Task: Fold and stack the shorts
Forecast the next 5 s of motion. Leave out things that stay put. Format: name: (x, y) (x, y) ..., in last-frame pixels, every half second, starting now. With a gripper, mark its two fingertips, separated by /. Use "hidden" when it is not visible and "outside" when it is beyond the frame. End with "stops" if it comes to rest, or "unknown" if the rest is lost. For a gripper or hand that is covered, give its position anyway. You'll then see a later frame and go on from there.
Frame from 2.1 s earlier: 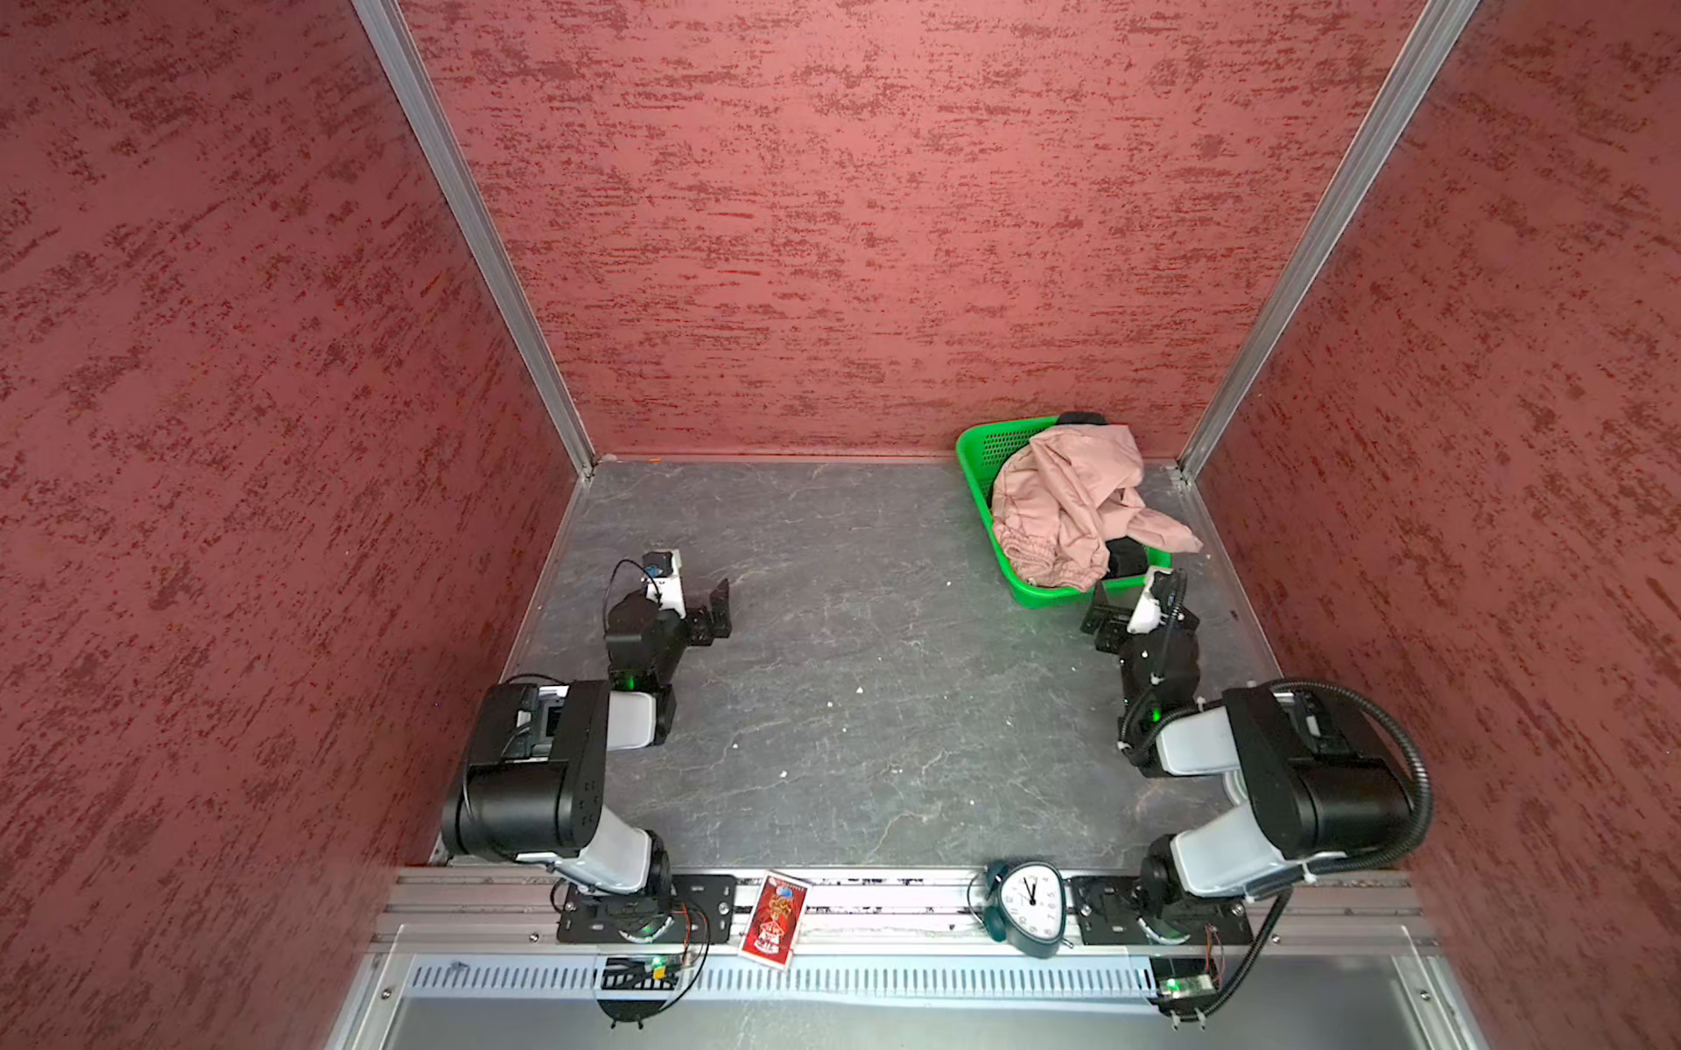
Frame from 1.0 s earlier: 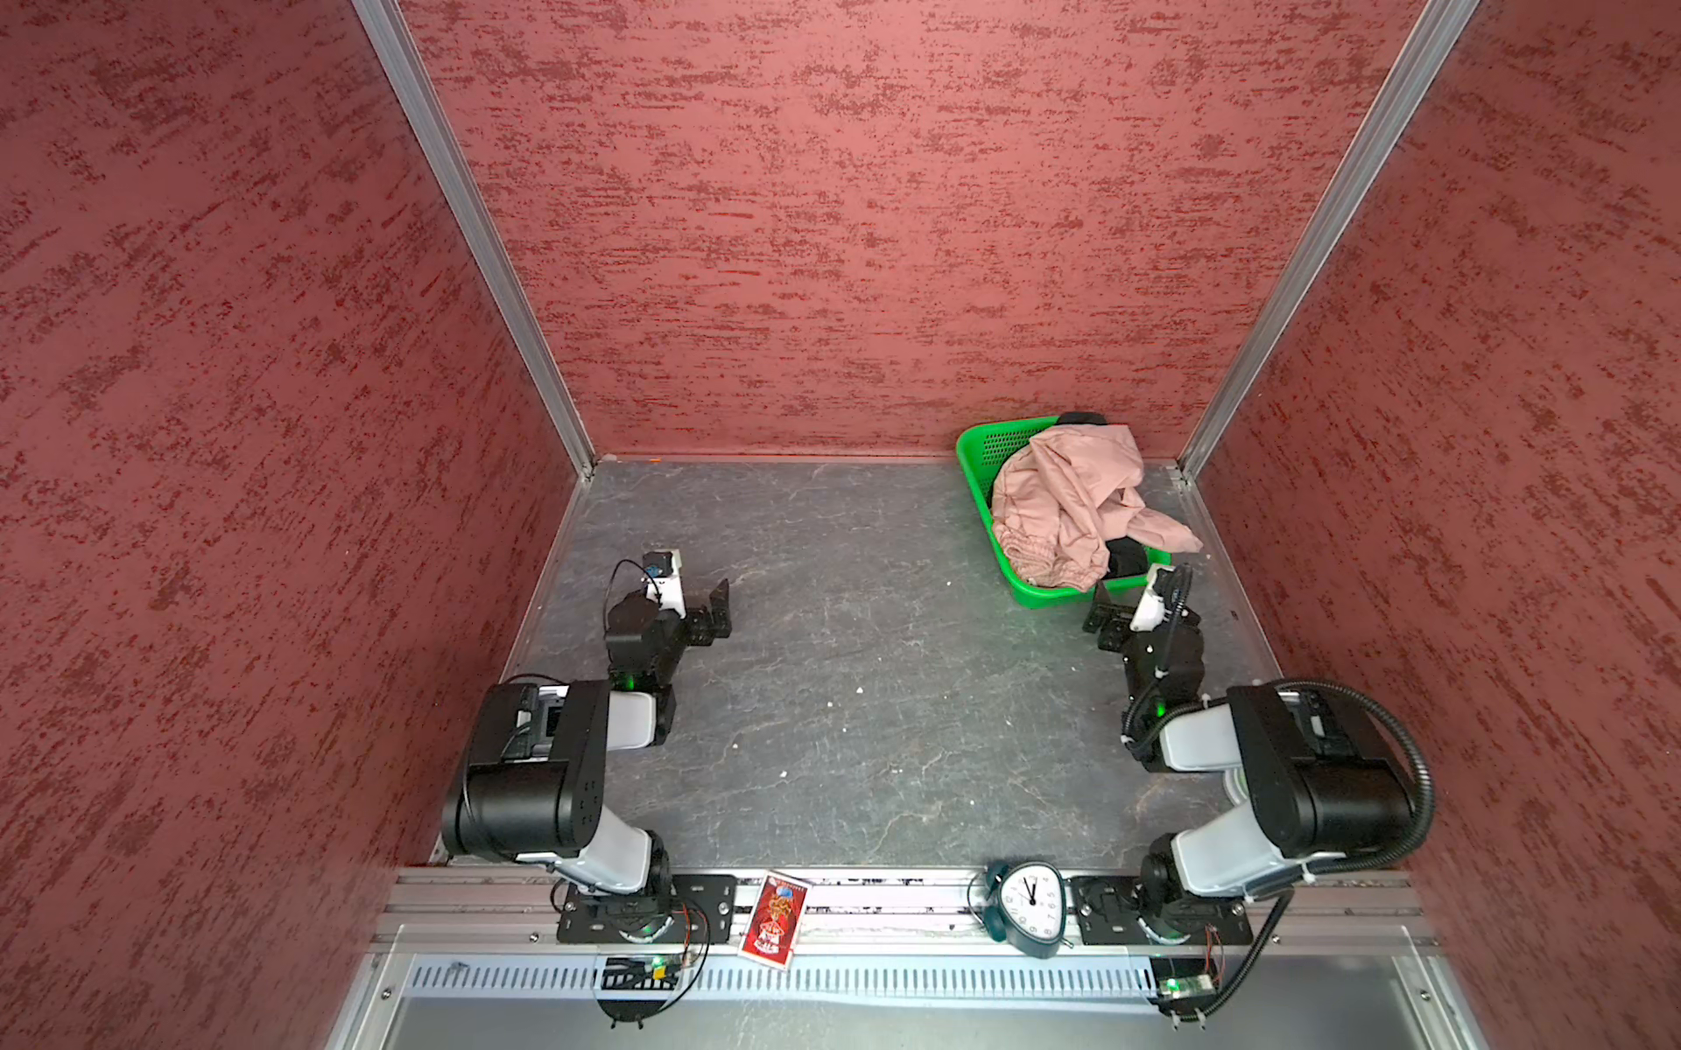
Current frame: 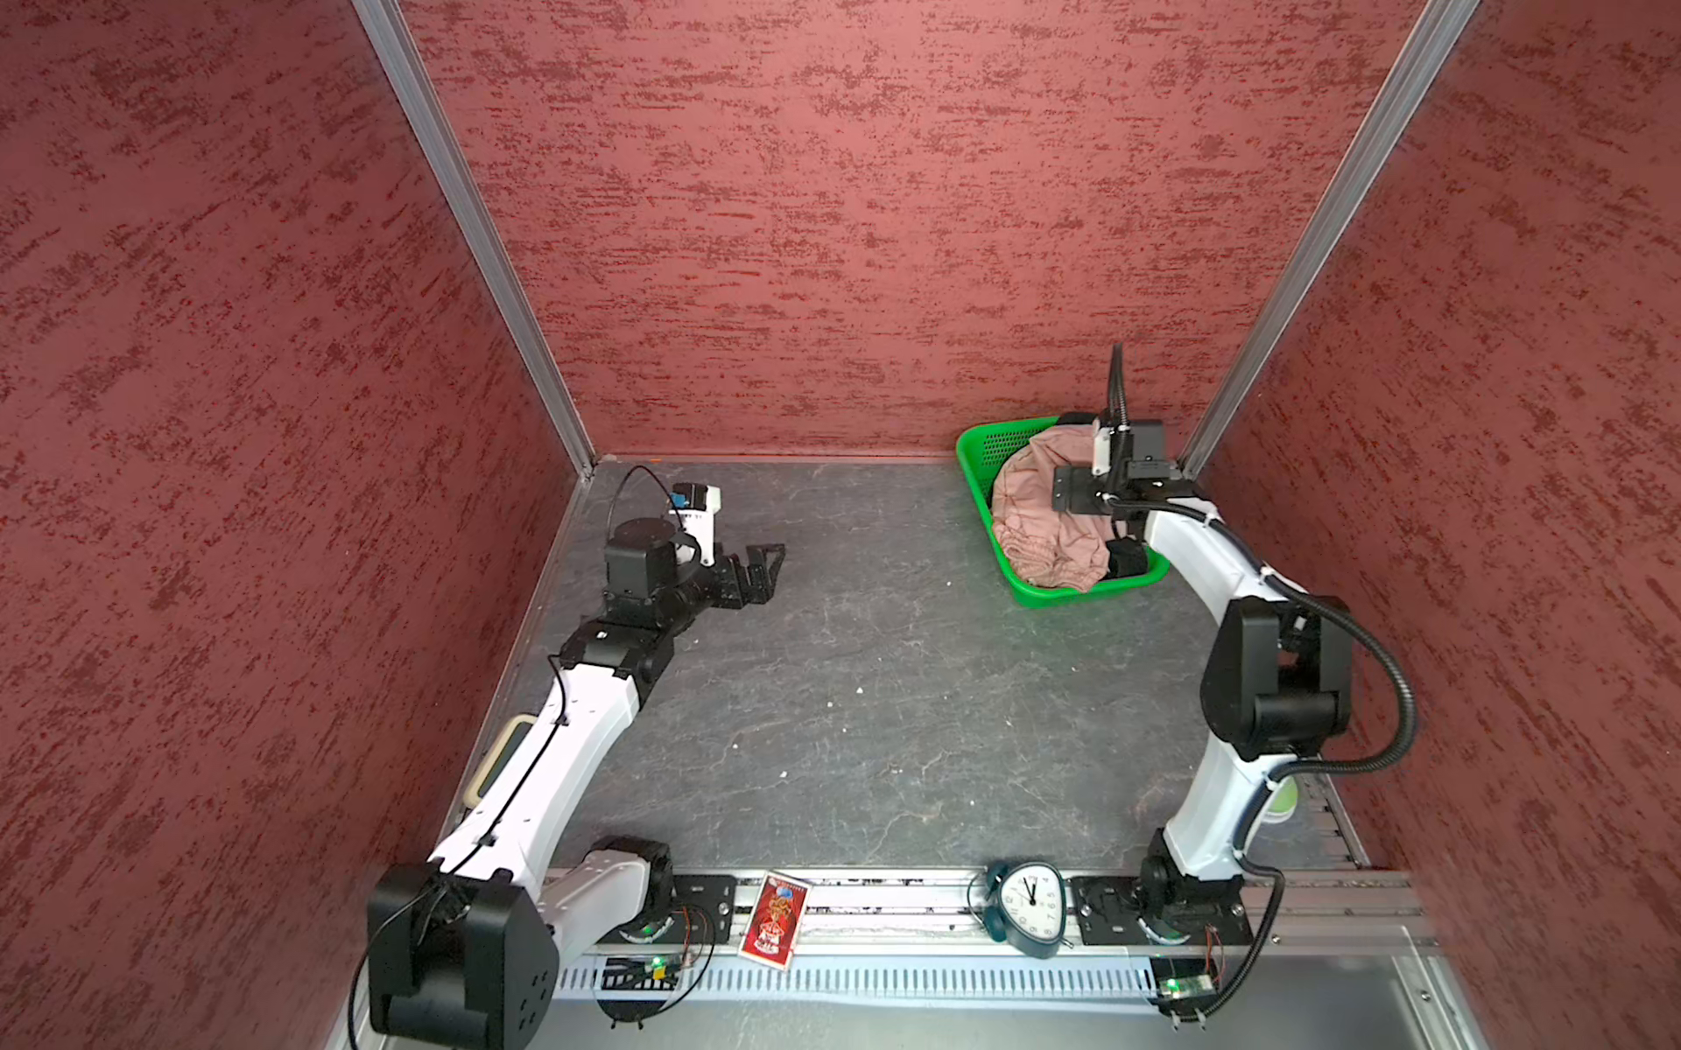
pink shorts: (1074, 504) (1064, 507) (1053, 441) (894, 485) (880, 567) stops
green plastic basket: (1061, 512) (1061, 512) (1061, 512) (1061, 512) (1061, 512) (1064, 511) (1071, 508) (1094, 507) stops
black garment: (1064, 507) (1064, 507) (1064, 507) (1064, 507) (1064, 507) (1066, 506) (1074, 503) (1094, 501) stops
robot's left gripper: (723, 547)/(781, 548) (721, 569)/(780, 569) (719, 561)/(778, 563) (692, 550)/(757, 553) (693, 570)/(757, 570) (750, 585)/(808, 592) (791, 597)/(849, 612) (814, 606)/(871, 628) (886, 648)/(930, 694) (882, 639)/(922, 687) (895, 642)/(908, 656)
robot's right gripper: (1058, 484)/(1117, 485) (1065, 495)/(1067, 495) (1049, 408)/(1050, 408) (914, 465)/(915, 465) (901, 506)/(944, 490) (978, 521)/(1011, 513) (987, 492)/(1011, 488) (1006, 495)/(1035, 490) (1018, 473)/(1058, 472) (1041, 544)/(1082, 543) (1040, 545)/(1080, 545)

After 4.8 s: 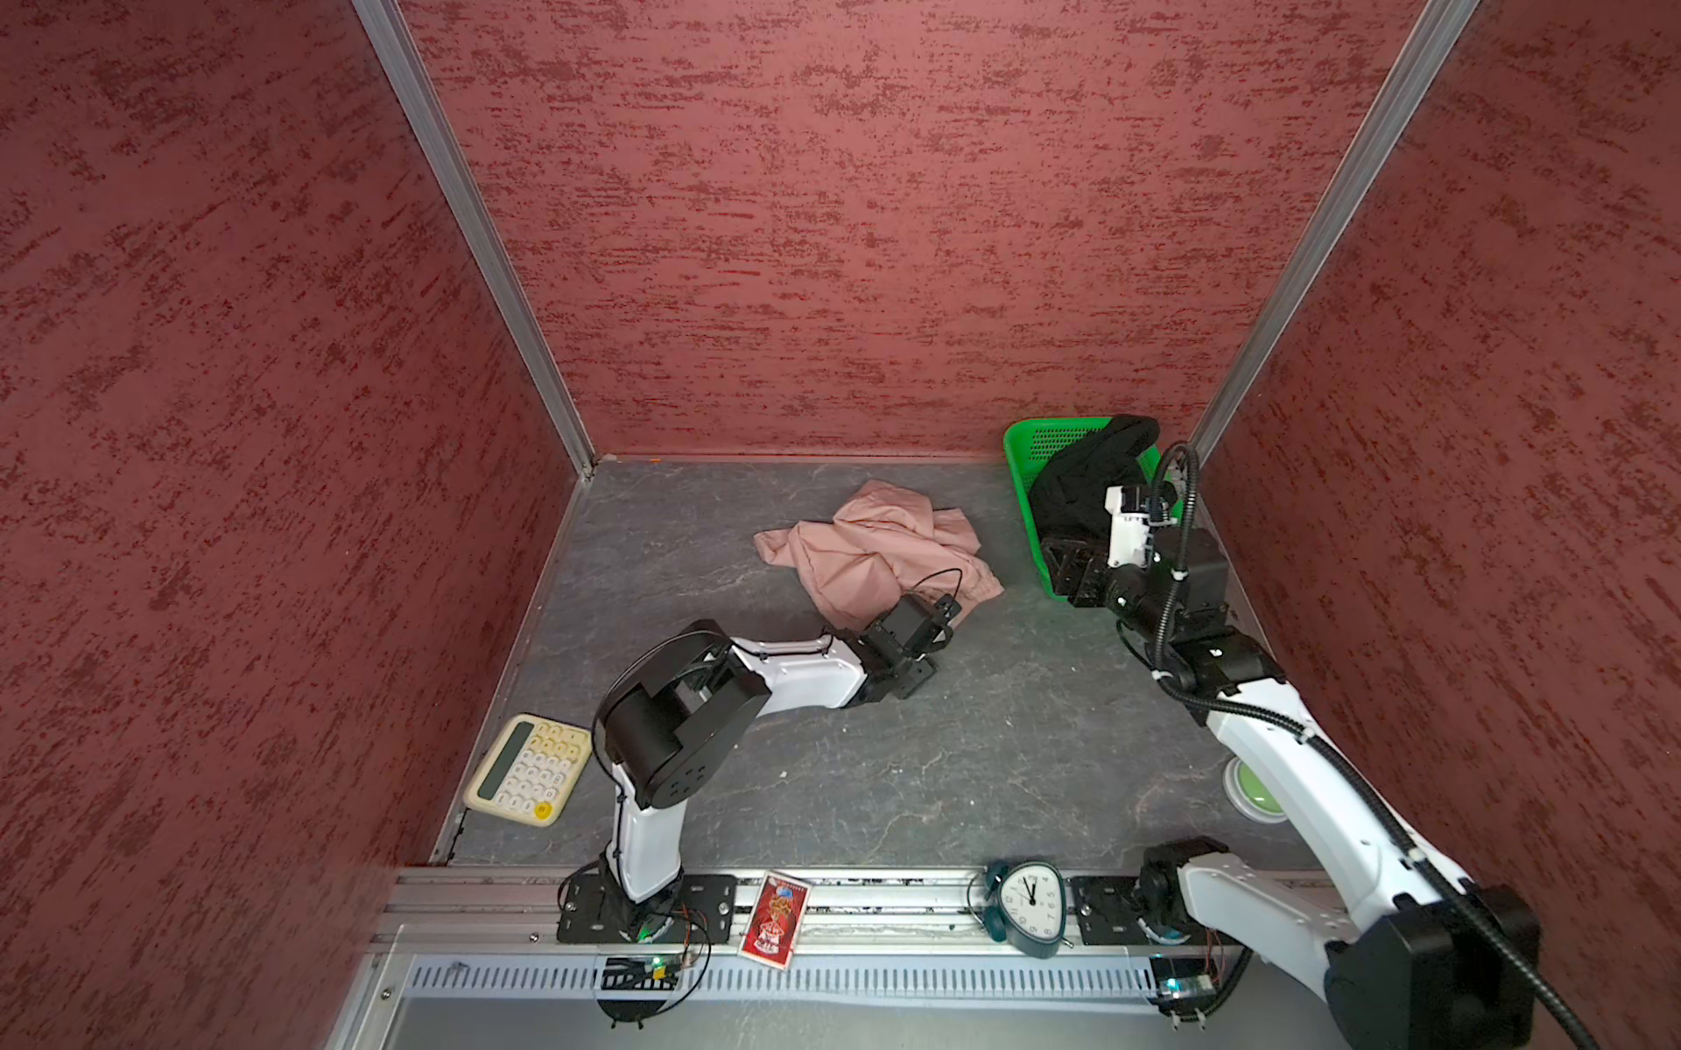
pink shorts: (880, 567) (883, 559) (881, 559) (872, 559) (853, 556) (848, 551) (869, 541) (875, 580) (861, 606) (850, 627) (848, 627)
robot's left gripper: (891, 631)/(919, 663) (887, 623)/(890, 626) (845, 595)/(848, 597) (821, 588)/(825, 590) (801, 584)/(805, 586) (767, 546)/(771, 547) (762, 462)/(767, 464) (694, 442)/(701, 445) (705, 496)/(710, 498) (731, 495)/(735, 496) (710, 491)/(761, 500)
robot's right gripper: (1043, 543)/(1084, 544) (1002, 581)/(1041, 574) (927, 674)/(965, 650) (924, 661)/(969, 634) (919, 649)/(930, 643) (937, 580)/(937, 579) (1011, 473)/(1012, 473) (1066, 459)/(1067, 459) (1005, 494)/(1006, 494) (944, 479)/(944, 479) (918, 475)/(955, 464)

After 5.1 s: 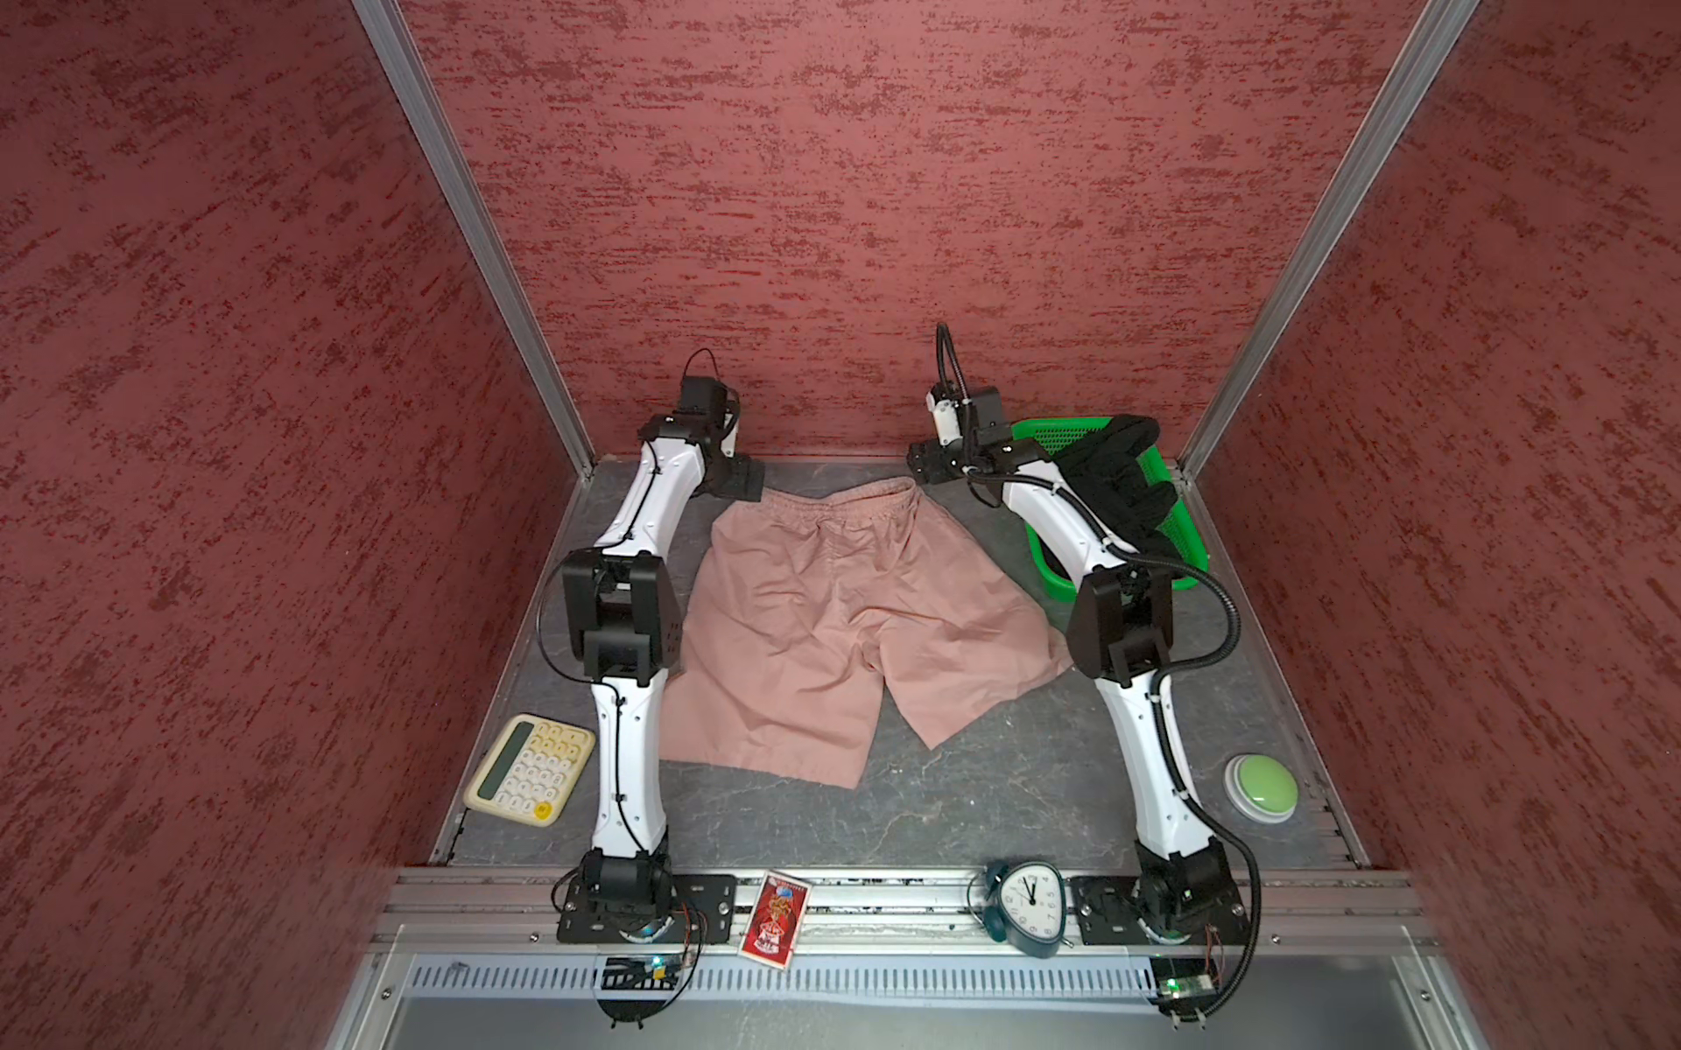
green plastic basket: (1106, 509) (1106, 509) (1106, 509) (1106, 509) (1106, 509) (1114, 509) (1141, 509) stops
black garment: (1106, 504) (1106, 504) (1106, 504) (1106, 504) (1106, 504) (1114, 504) (1141, 502) stops
robot's left gripper: (699, 483)/(755, 490) (761, 519)/(812, 518) (772, 575)/(820, 572) (782, 616)/(834, 615) (751, 612)/(807, 608) (772, 653)/(829, 654) (766, 668)/(825, 668) (790, 712)/(847, 717) (900, 742)/(949, 759) (830, 574)/(886, 582) (817, 507)/(863, 514)
robot's right gripper: (915, 458)/(957, 448) (913, 482)/(939, 482) (889, 484)/(912, 485) (883, 470)/(916, 471) (957, 449)/(1000, 449) (972, 480)/(1013, 481) (1002, 478)/(1043, 482) (991, 491)/(1034, 495) (968, 561)/(1012, 564) (970, 584)/(1009, 585) (938, 659)/(974, 657)

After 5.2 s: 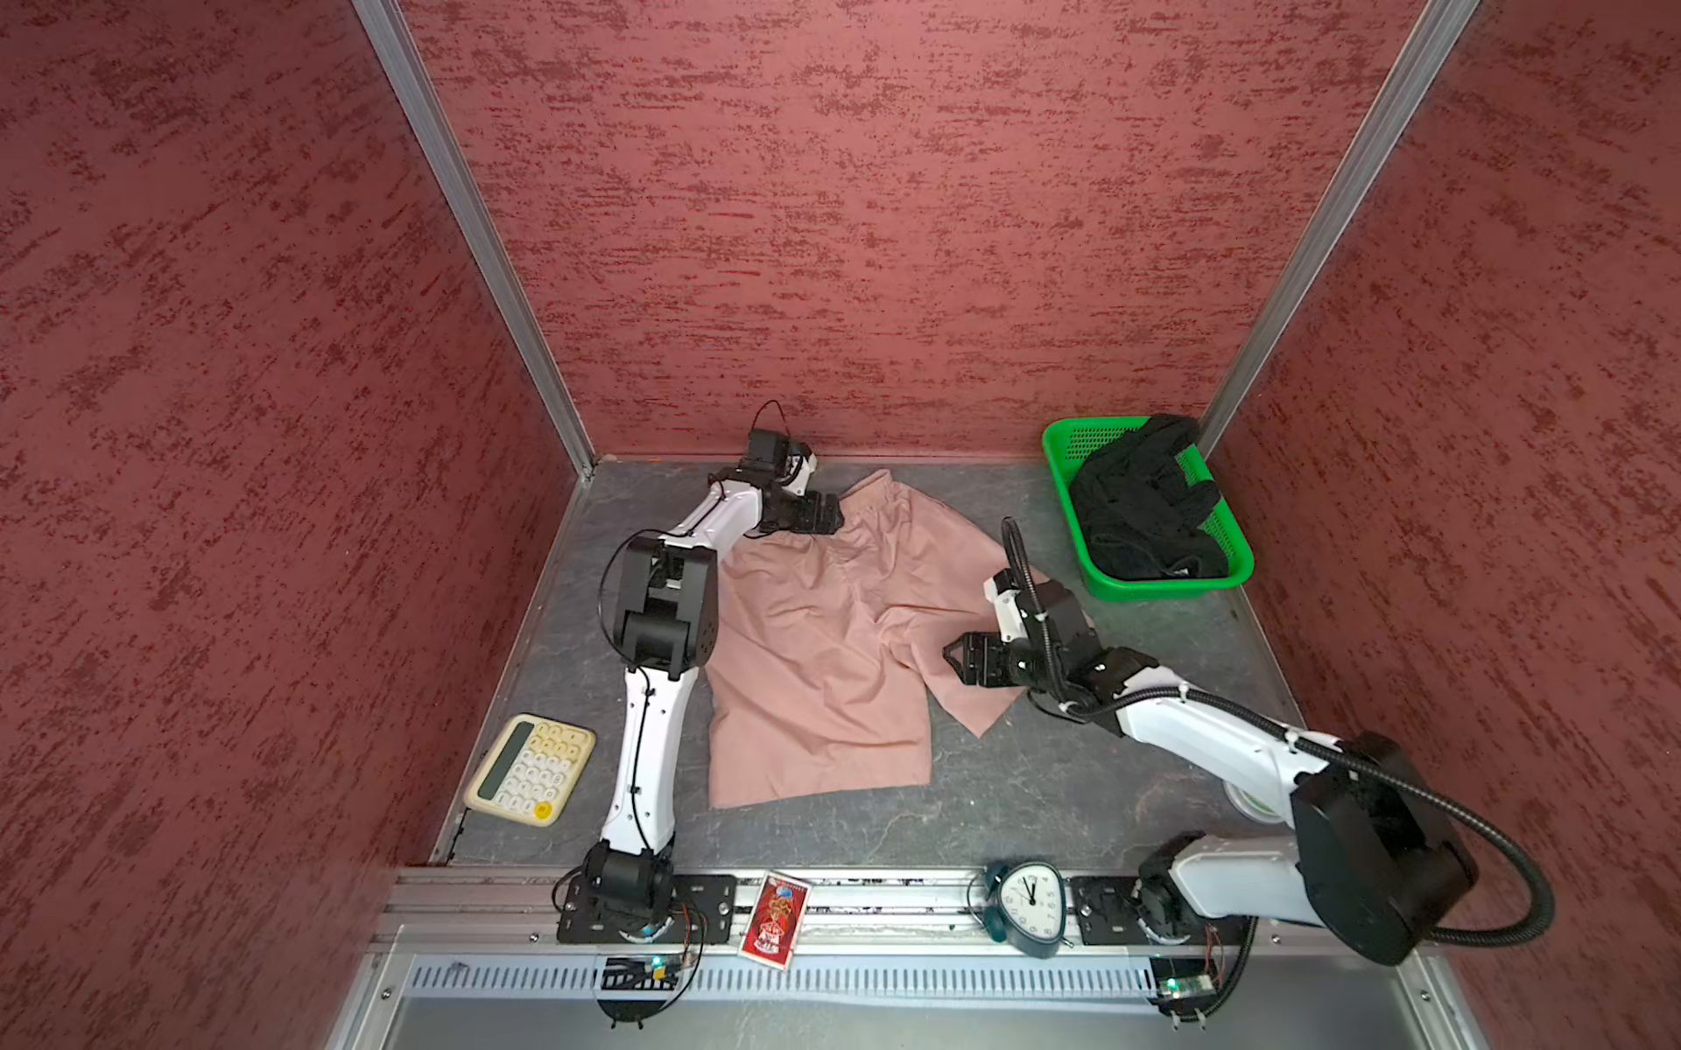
pink shorts: (862, 635) (821, 636) (795, 640) (802, 640) stops
robot's left gripper: (796, 520)/(842, 521) (725, 539)/(769, 519) (706, 527)/(754, 507) (767, 461)/(815, 463) (758, 487)/(794, 490) (754, 483)/(755, 483) (756, 485)/(796, 485) (782, 487)/(816, 495) (762, 492)/(764, 493) (699, 476)/(747, 481) (688, 458)/(744, 453)
robot's right gripper: (944, 653)/(983, 652) (955, 646)/(998, 654) (938, 556)/(973, 567) (982, 556)/(1019, 567) (979, 525)/(1000, 532) (1003, 513)/(1003, 513) (1005, 525)/(1005, 525) (1001, 527)/(1002, 527) (1007, 525)/(1007, 525) (997, 489)/(1023, 496) (934, 629)/(965, 623)

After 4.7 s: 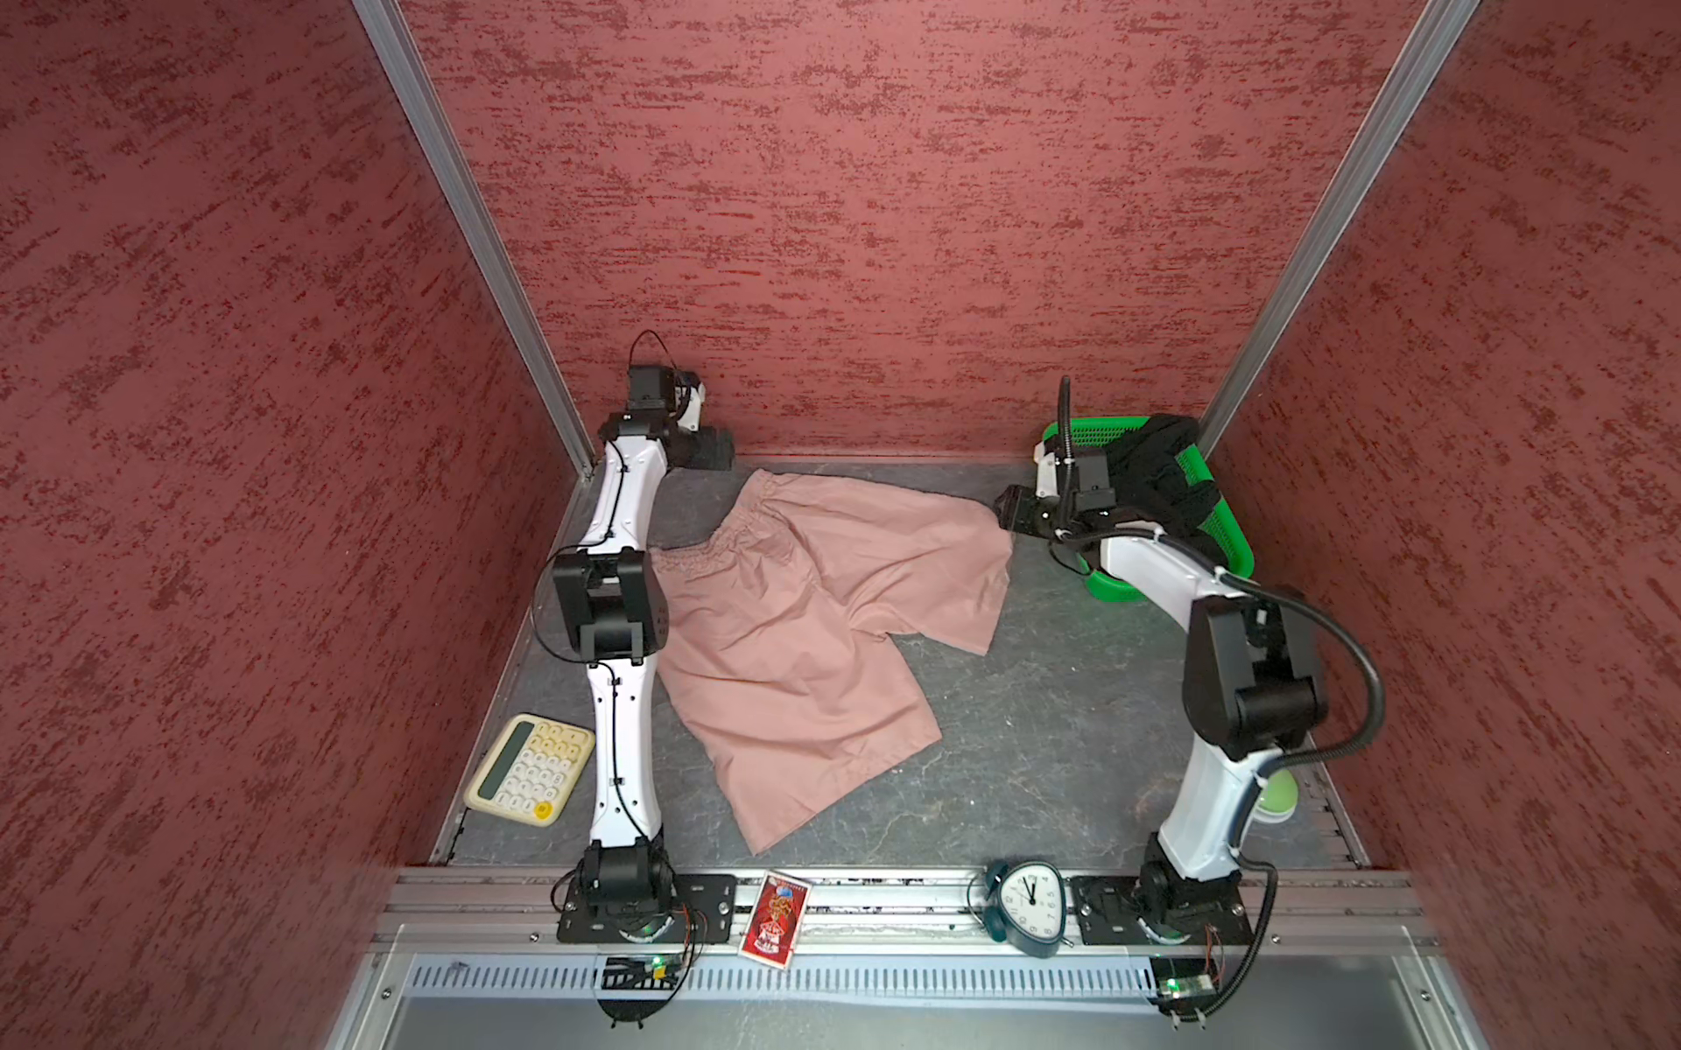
pink shorts: (809, 635) (809, 635) (809, 635) (867, 635) (880, 638) (878, 636) (877, 635) (875, 632) (864, 618) (852, 604) (846, 595)
robot's left gripper: (681, 450)/(733, 452) (698, 500)/(752, 492) (680, 517)/(736, 502) (696, 546)/(751, 529) (678, 638)/(734, 612) (673, 623)/(720, 593) (679, 626)/(721, 600) (683, 632)/(724, 606) (702, 634)/(726, 620) (689, 597)/(690, 596) (659, 586)/(661, 586)
robot's right gripper: (994, 504)/(1025, 510) (936, 711)/(967, 702) (931, 738)/(944, 734) (1028, 687)/(1028, 687) (952, 665)/(980, 653) (891, 832)/(916, 792) (915, 868)/(942, 821) (932, 831)/(933, 830) (938, 810)/(939, 809) (958, 762)/(958, 762) (983, 667)/(984, 666)

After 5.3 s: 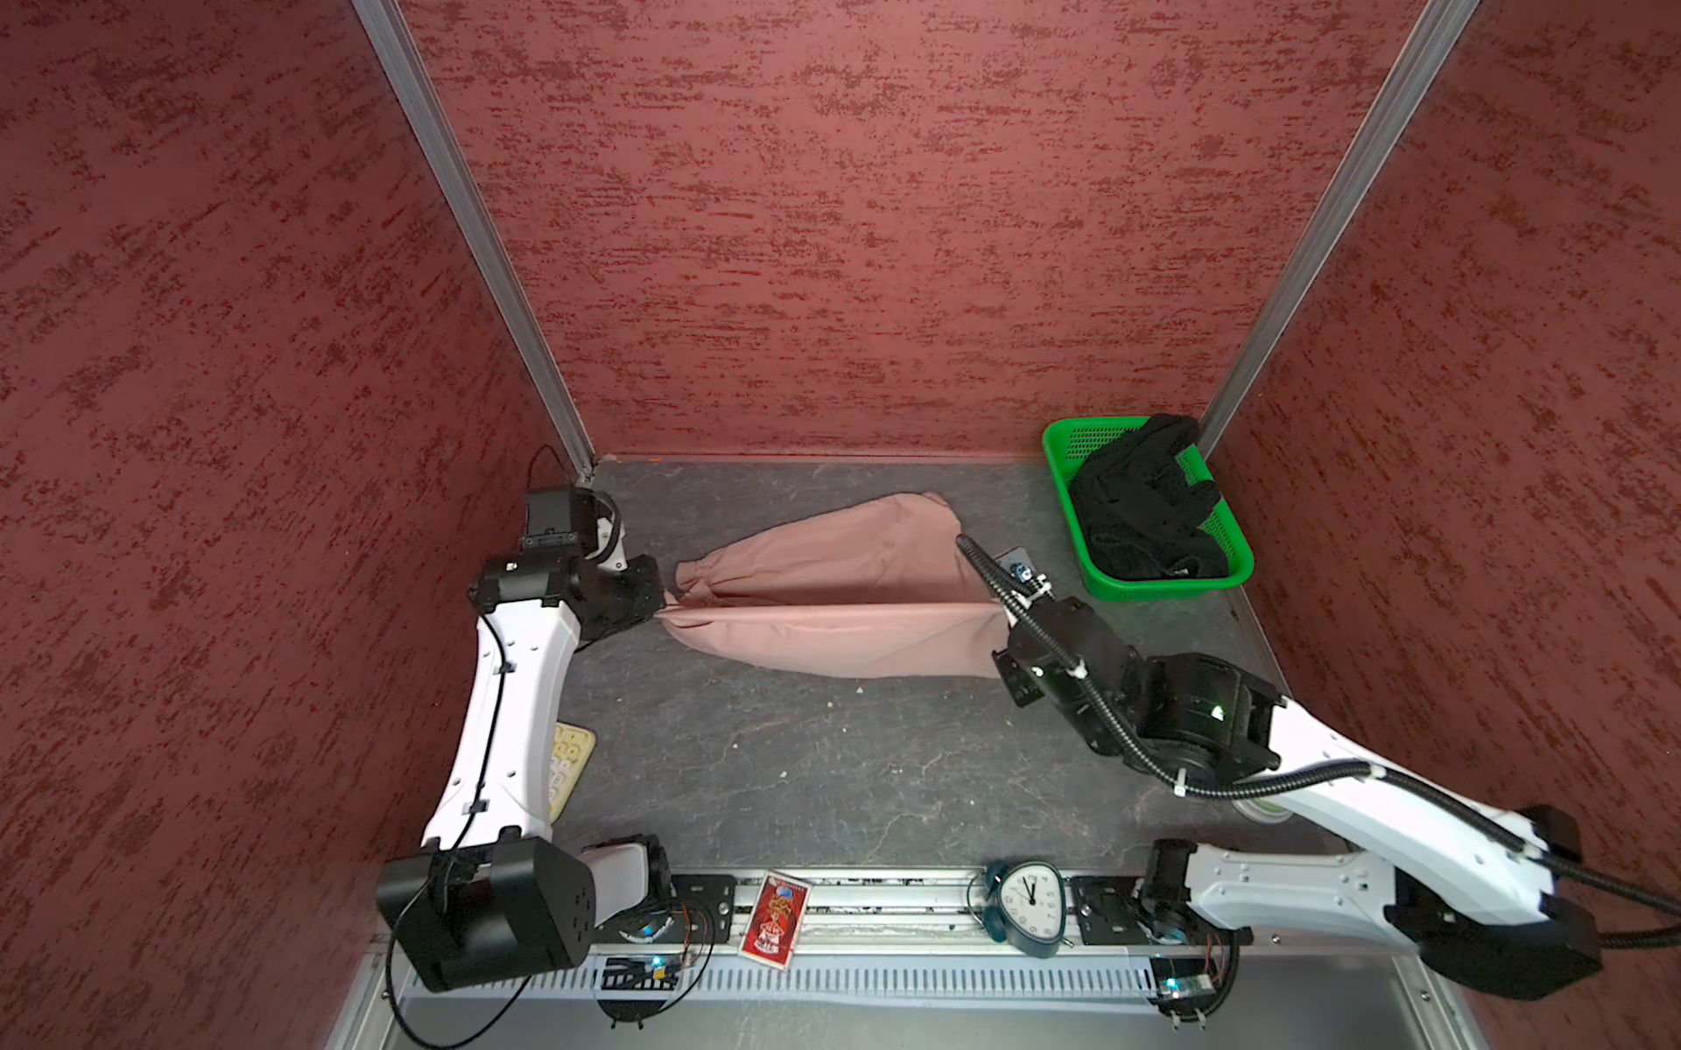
robot's left gripper: (652, 603)/(652, 602) (649, 603)/(649, 602) (643, 603)/(644, 603) (650, 574)/(650, 574) (655, 574)/(655, 574) (613, 561)/(671, 542) (627, 587)/(680, 556) (639, 606)/(685, 570) (637, 601)/(682, 567) (652, 580)/(682, 560) (674, 586)/(693, 573)
robot's right gripper: (1010, 613)/(1011, 613) (999, 592)/(999, 592) (1008, 559)/(1009, 559) (979, 525)/(979, 524) (952, 502)/(952, 501) (946, 500)/(968, 485) (961, 551)/(1002, 540) (950, 602)/(980, 597) (966, 597)/(966, 597) (975, 596)/(975, 596) (979, 596)/(980, 596)

